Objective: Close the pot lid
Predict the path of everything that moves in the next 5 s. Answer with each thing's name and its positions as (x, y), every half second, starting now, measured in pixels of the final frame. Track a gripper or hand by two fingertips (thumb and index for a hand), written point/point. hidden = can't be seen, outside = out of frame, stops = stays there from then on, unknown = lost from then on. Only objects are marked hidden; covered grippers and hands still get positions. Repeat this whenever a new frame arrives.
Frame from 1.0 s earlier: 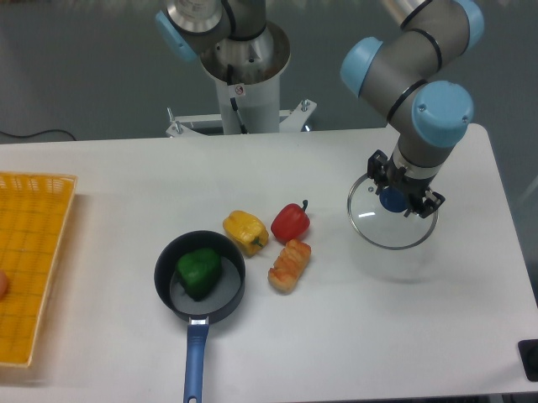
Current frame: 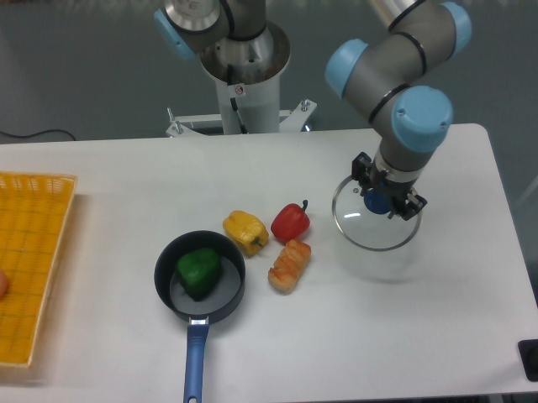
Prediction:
glass pot lid with blue knob: (377, 211) (351, 209) (312, 218) (268, 231) (230, 244) (207, 253) (198, 261) (197, 266) stops
gripper: (388, 212)/(371, 199) (367, 203)/(350, 190) (320, 217)/(303, 204) (271, 231)/(253, 218) (236, 243)/(218, 231) (213, 251)/(196, 239) (203, 261)/(186, 248) (200, 267)/(183, 255) stops

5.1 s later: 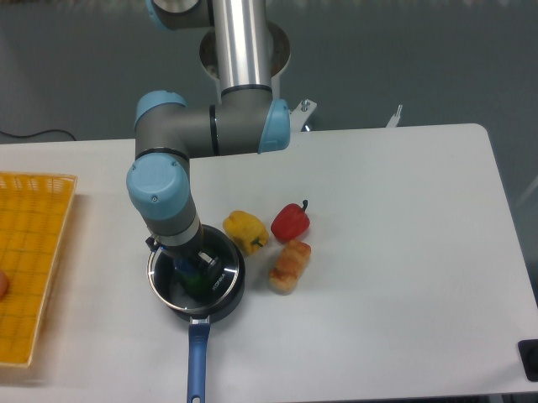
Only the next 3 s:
human hand: outside outside outside outside outside (327, 315)/(314, 307) (310, 268)/(293, 255)
gripper: (203, 271)/(182, 256) (207, 273)/(178, 253) (211, 275)/(175, 249) (210, 269)/(173, 243) (237, 255)/(199, 232) (293, 231)/(257, 202) (364, 207)/(335, 171)

